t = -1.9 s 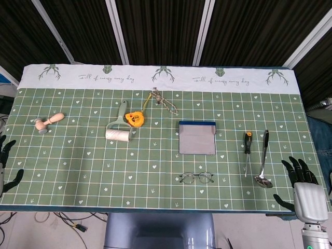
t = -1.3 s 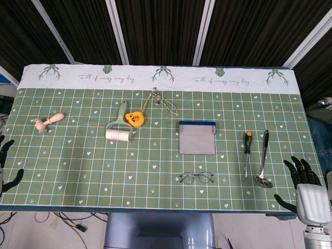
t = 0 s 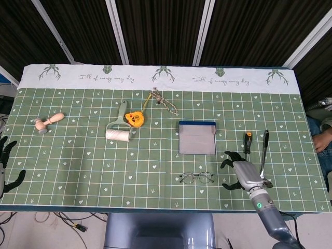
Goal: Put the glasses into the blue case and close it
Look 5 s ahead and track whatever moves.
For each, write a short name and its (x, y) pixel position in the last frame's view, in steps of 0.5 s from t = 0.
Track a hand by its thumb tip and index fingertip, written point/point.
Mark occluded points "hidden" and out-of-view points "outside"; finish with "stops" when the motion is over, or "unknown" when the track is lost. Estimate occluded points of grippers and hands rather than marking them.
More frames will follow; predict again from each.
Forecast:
wire-frame glasses: (197, 178) (197, 178) (197, 178) (197, 178) (197, 178) (197, 177) (197, 173) (198, 168) (203, 146) (203, 136) (199, 135)
right robot hand: (223, 184)/(221, 167) (210, 182)/(209, 167) (200, 180)/(199, 167) (197, 177)/(197, 169) (196, 177)/(197, 172) (196, 176)/(197, 173) (197, 173)/(197, 170) (198, 169)/(198, 167) (203, 147)/(203, 144) (203, 137)/(204, 134) (199, 135)/(199, 132)

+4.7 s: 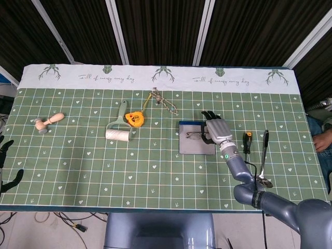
wire-frame glasses: (202, 135) (198, 134) (198, 132) (197, 130) (197, 130) (197, 130) (197, 130) (197, 130) (198, 129) stops
right robot hand: (202, 135)/(203, 133) (198, 134)/(198, 131) (198, 134)/(199, 130) (198, 134)/(197, 121) (198, 135)/(195, 115) (202, 147)/(196, 130) (204, 148)/(198, 130) (203, 147)/(197, 130) (204, 144)/(198, 127) (205, 141)/(199, 125) (203, 150)/(200, 122)

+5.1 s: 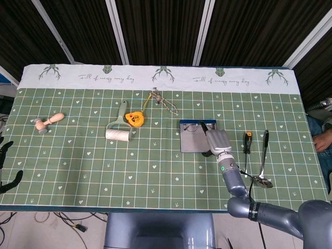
blue glasses case: (198, 136) (198, 136) (198, 136) (198, 136) (198, 136) (198, 135) (198, 135) (198, 130) (197, 125) stops
right robot hand: (202, 154)/(200, 121) (207, 157)/(202, 126) (203, 156)/(199, 130) (203, 156)/(199, 130) (202, 155)/(199, 129) (202, 153)/(198, 129) (202, 151)/(198, 133) (202, 145)/(198, 132) (202, 136)/(199, 124) (201, 134)/(200, 128) (200, 135)/(200, 132)

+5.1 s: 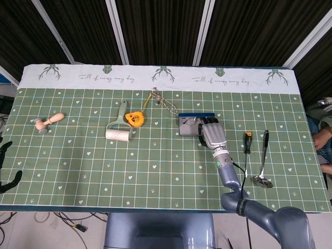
wire-frame glasses: (198, 121) (195, 126) (192, 132) (188, 133) (185, 133) hidden hidden hidden hidden hidden hidden
blue glasses case: (197, 125) (195, 128) (191, 133) (188, 133) (185, 132) stops
right robot hand: (200, 135)/(200, 133) (197, 139)/(197, 137) (194, 142)/(194, 139) (192, 140)/(191, 136) (190, 137)/(189, 131) (190, 133)/(186, 124) (191, 132)/(184, 107) (190, 136)/(186, 113) (190, 137)/(188, 122) (193, 136)/(189, 117) (198, 135)/(193, 104)

